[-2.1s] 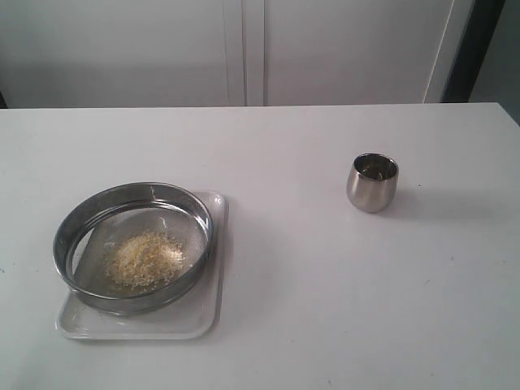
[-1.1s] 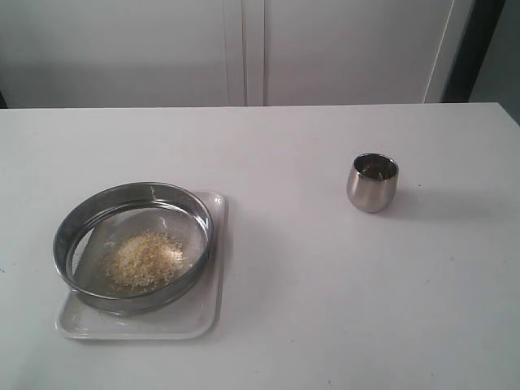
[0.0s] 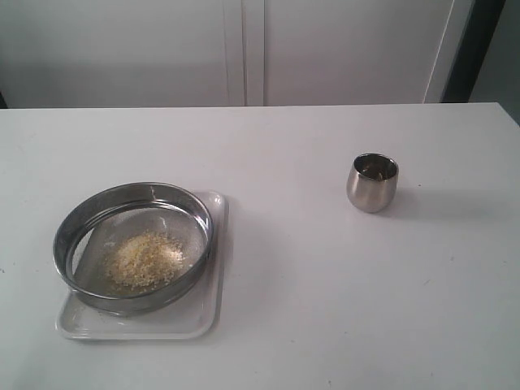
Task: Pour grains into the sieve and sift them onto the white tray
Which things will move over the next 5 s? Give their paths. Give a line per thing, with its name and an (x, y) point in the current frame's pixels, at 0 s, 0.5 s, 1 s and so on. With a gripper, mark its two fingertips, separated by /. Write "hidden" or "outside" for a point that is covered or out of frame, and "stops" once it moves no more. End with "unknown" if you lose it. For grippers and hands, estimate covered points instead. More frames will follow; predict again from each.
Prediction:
robot's left gripper: outside outside outside outside outside outside outside outside outside (12, 208)/(16, 208) (18, 229)/(64, 223)

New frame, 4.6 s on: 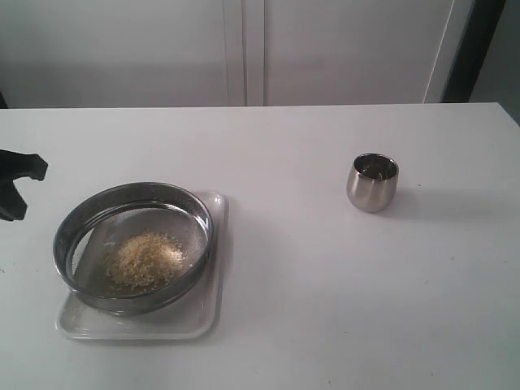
round metal sieve: (134, 247) (134, 247) (134, 247) (134, 247) (134, 247) (134, 247) (125, 245) (124, 232) (132, 201) (135, 197) (133, 209)
robot's left gripper: (18, 210)/(30, 209) (25, 230)/(69, 223) (39, 250)/(80, 243) (41, 253)/(82, 247) (42, 250)/(80, 244) (44, 251)/(80, 245) (59, 250)/(71, 248) (59, 238)/(71, 235) (69, 223)/(81, 221) (73, 226)/(85, 224) (49, 228)/(63, 227)

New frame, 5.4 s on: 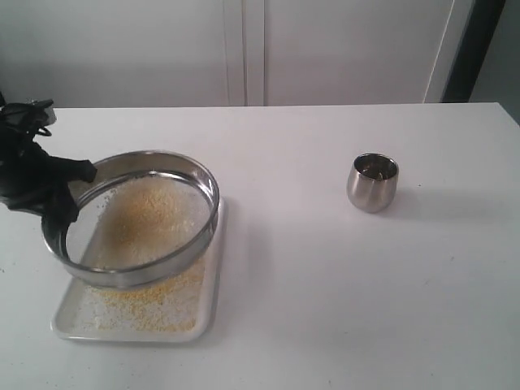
round metal sieve: (131, 219) (131, 219) (126, 218) (123, 221) (125, 220) (130, 210) (131, 204) (133, 198) (131, 232) (127, 237) (128, 208)
robot's left gripper: (63, 220)/(76, 219) (66, 221)/(78, 220) (62, 230)/(74, 229) (65, 230)/(77, 228) (59, 249)/(72, 247) (56, 246)/(69, 245) (63, 234)/(75, 232) (69, 222)/(81, 220) (56, 215)/(68, 214) (62, 206)/(74, 204) (68, 206)/(80, 204)

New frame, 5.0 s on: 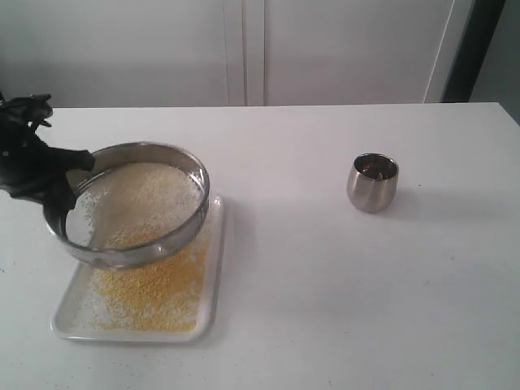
round metal sieve: (127, 206) (141, 230) (138, 238) (133, 234) (134, 227) (139, 226) (144, 225) (146, 225) (152, 225) (212, 214) (279, 222)
robot's left gripper: (64, 207)/(76, 205) (75, 209)/(87, 206) (77, 211)/(89, 209) (70, 215)/(82, 214) (63, 223)/(75, 222) (87, 215)/(99, 214) (83, 217)/(94, 215) (84, 213)/(95, 212) (85, 220)/(97, 220) (147, 200)/(158, 200) (200, 200)/(211, 200)

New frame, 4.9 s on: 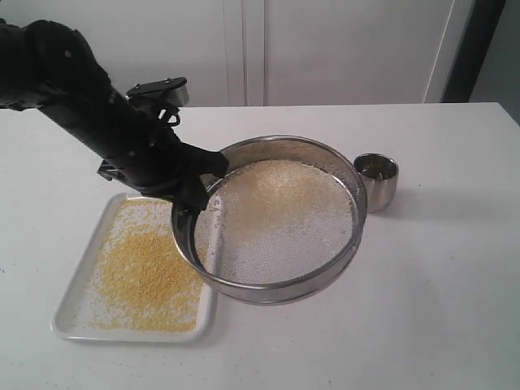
round metal sieve: (269, 219) (336, 238) (376, 257) (390, 277) (383, 279) (377, 282) (371, 284) stops
robot's left gripper: (192, 203)/(204, 202) (251, 209)/(262, 210) (289, 218)/(300, 220) (308, 243)/(319, 245) (297, 245)/(308, 247) (293, 246)/(304, 248) (276, 238)/(320, 250) (277, 227)/(323, 239) (290, 198)/(309, 203) (267, 183)/(270, 184) (228, 159)/(231, 160)

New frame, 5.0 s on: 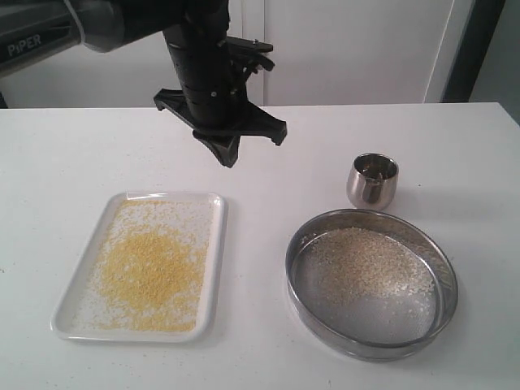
robot's left gripper: (228, 159)/(231, 160) (164, 137)/(167, 138) (67, 145)/(71, 146) outside outside outside outside outside outside outside outside

